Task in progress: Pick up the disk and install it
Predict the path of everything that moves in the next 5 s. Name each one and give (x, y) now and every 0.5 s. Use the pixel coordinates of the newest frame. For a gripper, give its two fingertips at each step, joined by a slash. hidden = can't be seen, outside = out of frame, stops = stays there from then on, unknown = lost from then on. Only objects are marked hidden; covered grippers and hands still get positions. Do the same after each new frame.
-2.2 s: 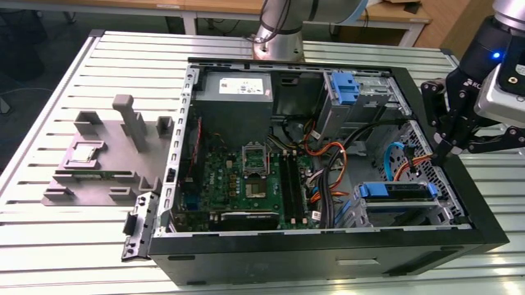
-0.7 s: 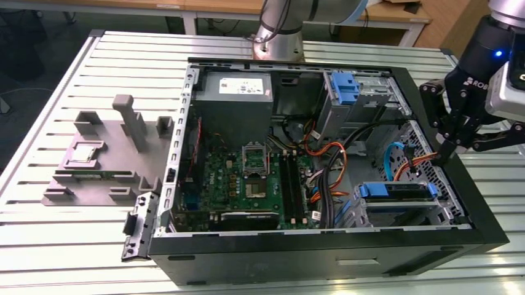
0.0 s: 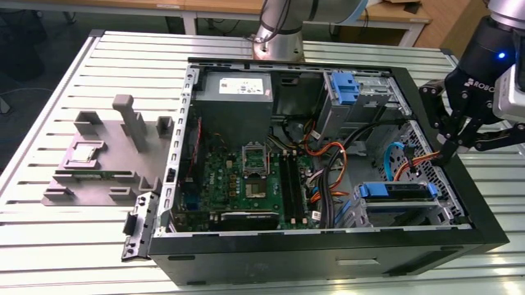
gripper: (446, 159)/(446, 158) (446, 159)/(446, 159) (450, 159)/(442, 155) stops

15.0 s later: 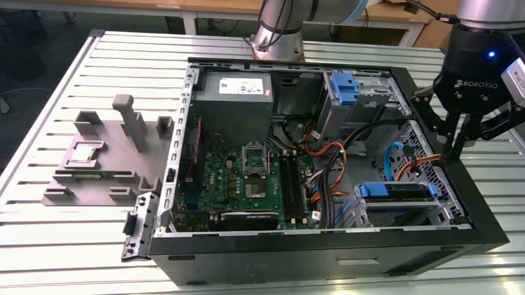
orange power cable with black connector: (419, 161) (417, 162) (414, 163) (412, 163) stops
gripper: (454, 157)/(448, 156) (450, 159)/(445, 158) (446, 161)/(440, 160) (442, 161)/(437, 160) (441, 161)/(436, 160) (440, 162)/(435, 160) (439, 161)/(434, 160) (437, 161)/(432, 159) (435, 162)/(430, 160) stops

